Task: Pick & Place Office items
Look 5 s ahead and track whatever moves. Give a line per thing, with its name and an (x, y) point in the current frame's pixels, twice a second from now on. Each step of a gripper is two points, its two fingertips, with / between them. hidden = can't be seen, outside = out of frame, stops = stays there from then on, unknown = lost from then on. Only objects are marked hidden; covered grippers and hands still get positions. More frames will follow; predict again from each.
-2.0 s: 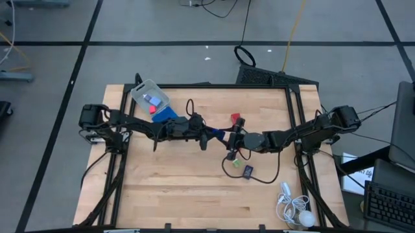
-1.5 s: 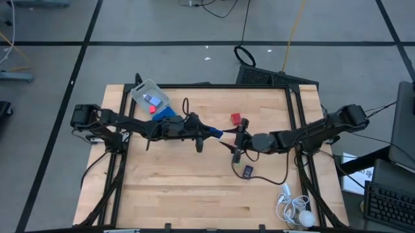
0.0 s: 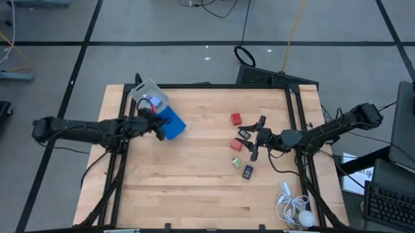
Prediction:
robot's left gripper: (166, 117)/(167, 119) (165, 120)/(167, 121) (172, 122)/(173, 123) (171, 123)/(173, 124) (172, 125)/(174, 126) (174, 129)/(175, 129) (173, 129)/(173, 129) (173, 129)/(173, 129) (171, 127)/(172, 127) (174, 125)/(174, 125) (179, 123)/(179, 123)

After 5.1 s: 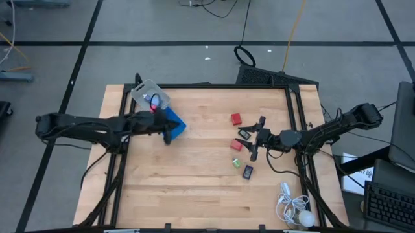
small purple staple box: (248, 172) (248, 172) (248, 172) hidden hidden hidden hidden hidden (254, 152) (251, 149) (250, 149)
robot's left gripper: (180, 124)/(180, 124) (172, 129)/(172, 129) (166, 129)/(166, 129) stops
robot's right gripper: (236, 138)/(238, 128) (236, 139)/(238, 129) (242, 172)/(240, 163) (243, 192)/(243, 182) (249, 183)/(251, 174) (257, 178)/(259, 170) (265, 170)/(271, 164) (263, 168)/(268, 163) (258, 162)/(263, 156) (256, 156)/(260, 148) (255, 152)/(257, 144)

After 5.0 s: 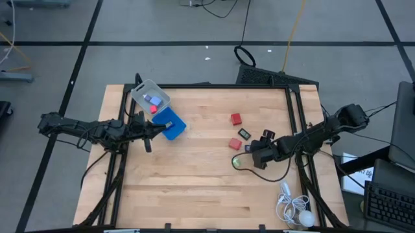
small purple staple box: (250, 149) (249, 149) (249, 149) (245, 148) (238, 144) (232, 141) (230, 141) (228, 142) (226, 142) (223, 143) (219, 142)
robot's left gripper: (166, 126)/(166, 127) (166, 126)/(166, 127) (166, 127)/(166, 127) (166, 127)/(166, 127) (167, 127)/(168, 128) (169, 127)/(169, 128) (169, 126)/(169, 127) (171, 124)/(172, 125) (175, 121)/(178, 126) (185, 124)/(187, 130) (195, 129)/(196, 135)
robot's right gripper: (254, 152)/(257, 144) (253, 155)/(255, 147) (253, 156)/(255, 150) (252, 156)/(253, 150) (243, 148)/(244, 142) (232, 144)/(233, 137) (230, 147)/(230, 140) (230, 147)/(230, 140) (230, 147)/(230, 139) (224, 148)/(224, 140) (220, 147)/(221, 140)

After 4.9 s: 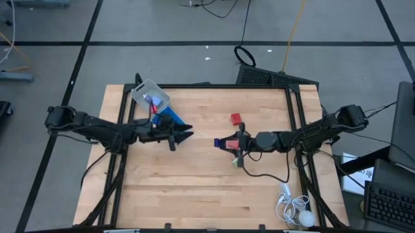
small purple staple box: (219, 143) (220, 139) (220, 140) (219, 139) (218, 137) (217, 137) (218, 135) (218, 135) (216, 133) (193, 126) (175, 123)
robot's left gripper: (192, 127)/(194, 133) (204, 132)/(205, 138) (212, 134)/(213, 140) (213, 135)/(215, 140) (215, 136)/(217, 142) (215, 134)/(217, 140) (215, 135)/(216, 137) (215, 132)/(215, 134) (213, 131)/(214, 133) (191, 124)/(192, 126) (171, 120)/(173, 122)
robot's right gripper: (220, 147)/(221, 140) (222, 144)/(223, 137) (221, 144)/(223, 137) (217, 144)/(219, 137) (217, 140)/(219, 133) (218, 140)/(220, 133) (218, 139)/(220, 133) (217, 141)/(220, 132) (225, 141)/(230, 129) (233, 138)/(238, 127) (234, 138)/(239, 126)

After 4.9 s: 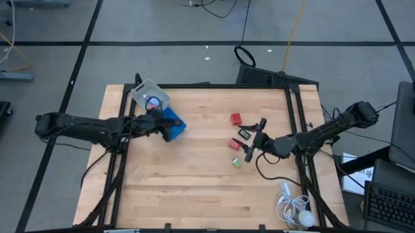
small purple staple box: (176, 122) (171, 126) (171, 130) stops
robot's left gripper: (174, 120)/(175, 122) (168, 123)/(170, 124) (169, 128)/(171, 129) (171, 127)/(172, 128) (168, 123)/(173, 126) (169, 116)/(175, 120) (171, 113)/(174, 118) (167, 113)/(169, 122) stops
robot's right gripper: (234, 138)/(239, 126) (233, 136)/(239, 125) (233, 136)/(239, 125) (233, 136)/(239, 125) (233, 136)/(239, 125) (233, 136)/(239, 125) (234, 137)/(239, 126) (233, 143)/(236, 133) (232, 164)/(234, 154) (235, 168)/(238, 160) (235, 168)/(239, 161)

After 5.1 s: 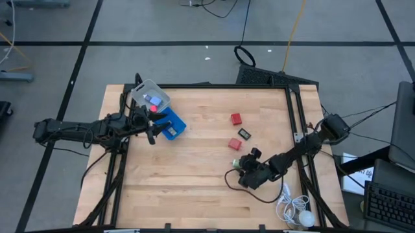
small green glue bottle: (236, 164) (235, 164) (234, 165) (231, 168) (225, 159) (218, 150) (215, 144) (214, 145) (213, 148) stops
robot's left gripper: (168, 115)/(170, 123) (168, 115)/(170, 123) (168, 115)/(170, 123) (168, 115)/(170, 123) (168, 115)/(171, 123) (181, 120)/(183, 127) (191, 131)/(191, 141) (204, 137)/(203, 148) (212, 145)/(210, 156) (216, 142)/(215, 154) (216, 144)/(215, 153)
robot's right gripper: (236, 169)/(239, 161) (236, 170)/(239, 162) (235, 172)/(237, 166) (233, 173)/(234, 167) (227, 169)/(228, 163) (218, 154)/(219, 148) (214, 149)/(215, 142) (213, 151)/(214, 144) stops

